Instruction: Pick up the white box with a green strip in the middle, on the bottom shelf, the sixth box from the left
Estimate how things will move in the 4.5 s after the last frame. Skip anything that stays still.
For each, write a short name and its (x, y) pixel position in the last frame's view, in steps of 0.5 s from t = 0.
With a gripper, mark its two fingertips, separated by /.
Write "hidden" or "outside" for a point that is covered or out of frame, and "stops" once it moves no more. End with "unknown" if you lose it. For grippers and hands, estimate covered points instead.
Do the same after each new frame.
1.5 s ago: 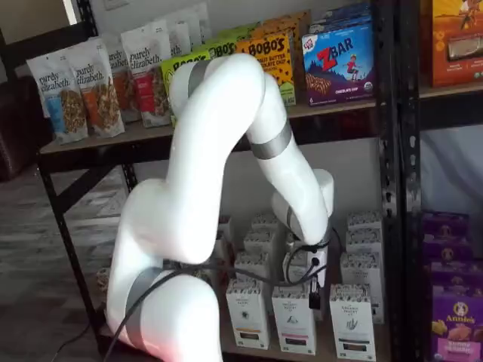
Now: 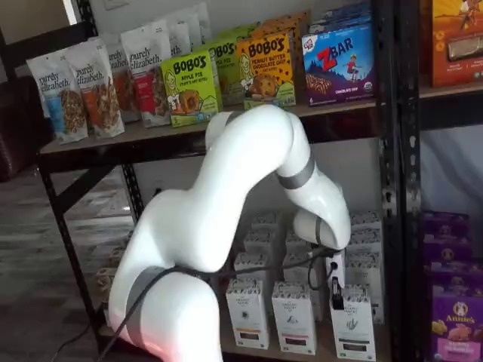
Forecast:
white box with green strip: (352, 323) (352, 323) (352, 323) (352, 323) (352, 323) (352, 322) (349, 323) (339, 325) (323, 324) (307, 323)
gripper: (338, 301)/(339, 275) (344, 305)/(344, 281) (347, 304)/(348, 281) (345, 306)/(346, 283) (344, 308)/(345, 288) (343, 307)/(344, 288) (342, 303)/(342, 288) (327, 314)/(327, 297) (307, 315)/(308, 297) (294, 306)/(296, 287)

